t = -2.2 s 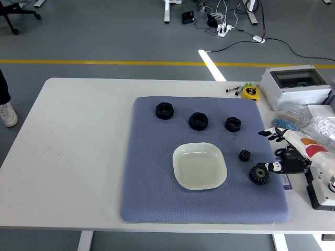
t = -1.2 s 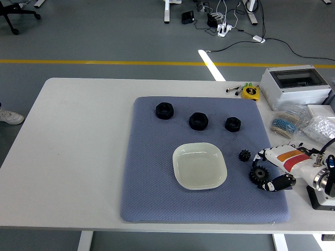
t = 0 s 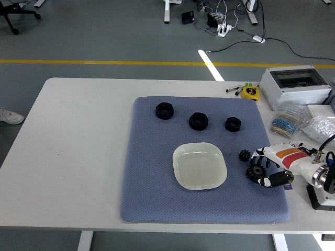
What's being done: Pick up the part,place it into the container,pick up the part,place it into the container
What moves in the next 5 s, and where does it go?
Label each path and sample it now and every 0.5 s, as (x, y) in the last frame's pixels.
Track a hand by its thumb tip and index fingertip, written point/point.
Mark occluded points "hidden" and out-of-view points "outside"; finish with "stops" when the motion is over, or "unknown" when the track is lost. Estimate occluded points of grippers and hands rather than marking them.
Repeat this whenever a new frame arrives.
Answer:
large black gear: (256, 173) (248, 157) (204, 157) (195, 166) (188, 175) stops
white and black robot hand: (254, 180)/(251, 164) (244, 164)/(242, 147) (202, 167)/(198, 149) (199, 172)/(193, 156) (203, 170)/(185, 138) (220, 154)/(206, 120) (237, 156)/(229, 132) (242, 158)/(236, 142) (245, 160)/(240, 148) (246, 163)/(242, 153) (245, 163)/(240, 154)

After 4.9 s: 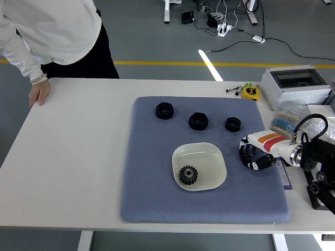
small black gear: (247, 158) (245, 155) (231, 147) (217, 154) (206, 172) (204, 174) stops
white and black robot hand: (245, 164)/(241, 154) (243, 161)/(239, 151) (230, 153)/(225, 143) (215, 160)/(207, 147) (205, 177)/(191, 160) (207, 157)/(190, 124) (239, 131)/(238, 97) (292, 120)/(284, 96) (312, 126)/(300, 102) (317, 126)/(304, 101) (318, 125)/(306, 101)

